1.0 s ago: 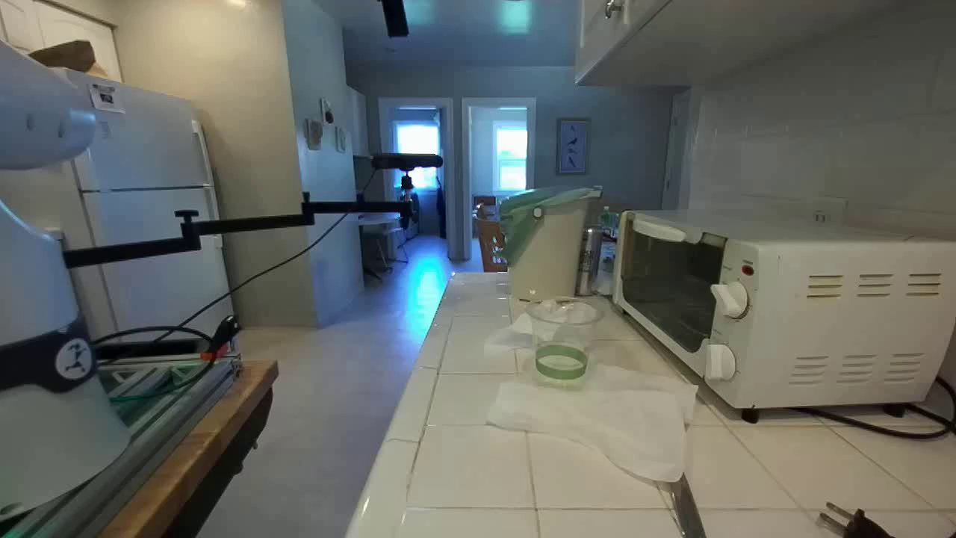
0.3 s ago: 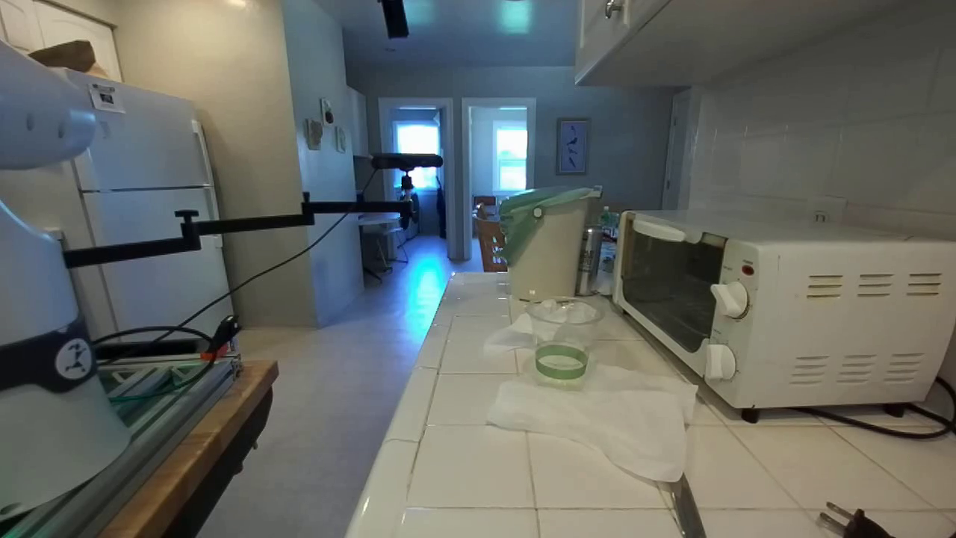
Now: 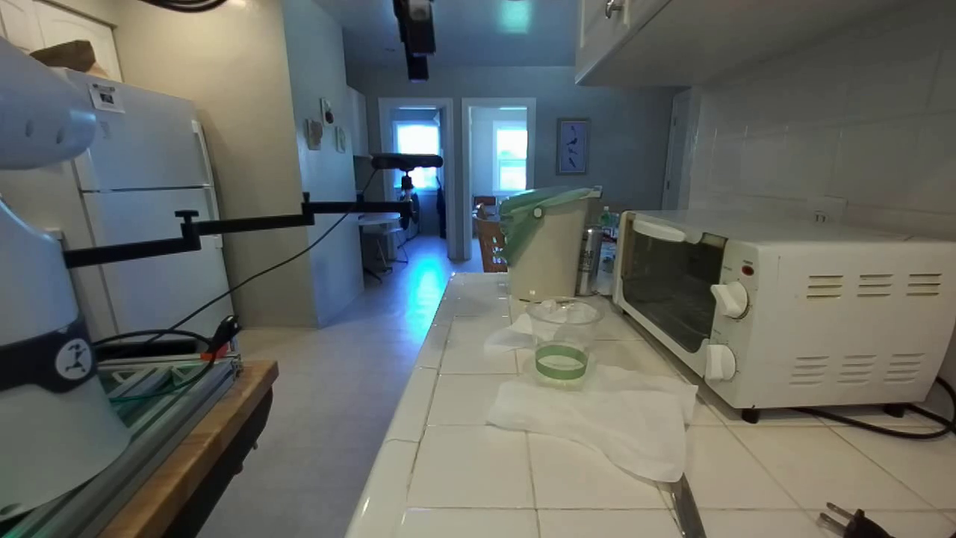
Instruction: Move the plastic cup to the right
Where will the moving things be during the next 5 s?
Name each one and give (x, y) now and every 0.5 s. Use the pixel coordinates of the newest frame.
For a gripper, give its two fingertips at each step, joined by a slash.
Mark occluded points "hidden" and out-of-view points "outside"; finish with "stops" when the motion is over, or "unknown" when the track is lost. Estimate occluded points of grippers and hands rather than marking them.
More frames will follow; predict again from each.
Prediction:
clear plastic cup with green band: (563, 342) (563, 342) (563, 342) (563, 342) (563, 342) (563, 342) (563, 342) (565, 342) (571, 340) (575, 335) (623, 335)
gripper: (428, 56)/(422, 82) (490, 153)/(471, 158) (517, 217)/(491, 210) (539, 269)/(511, 254) (547, 286)/(518, 269) (554, 289)/(523, 272) (565, 309)/(531, 292) (562, 328)/(539, 315) (559, 319)/(556, 318) (562, 314)/(560, 313) (582, 288)/(579, 288)

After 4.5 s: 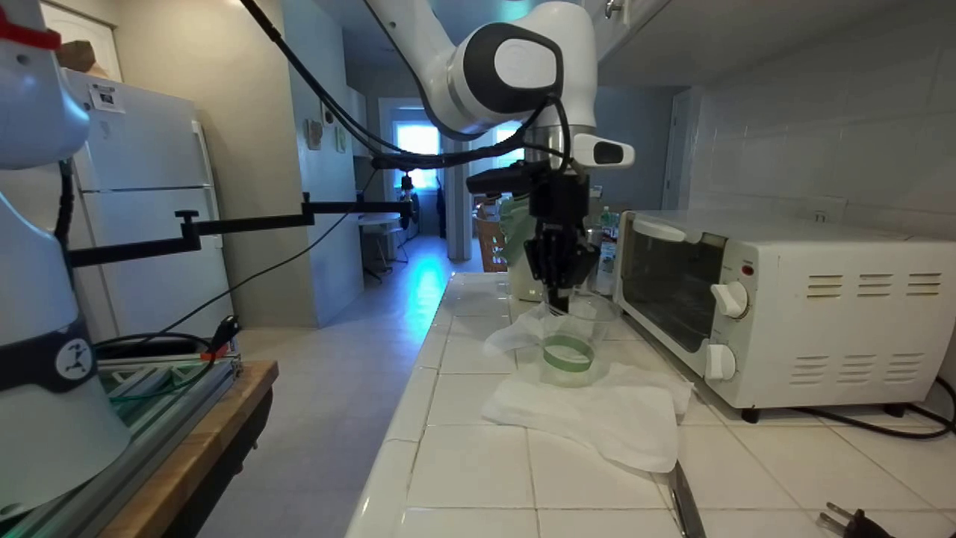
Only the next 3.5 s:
clear plastic cup with green band: (572, 335) (620, 335) (668, 336) (717, 345) (748, 376) (753, 412) (748, 432) (744, 433)
gripper: (561, 315)/(559, 314) (580, 289)/(578, 288) (627, 295)/(624, 294) (695, 303)/(691, 303) (725, 348)/(721, 347) (721, 389)/(717, 387) (743, 394)/(708, 381) (710, 318)/(643, 307)

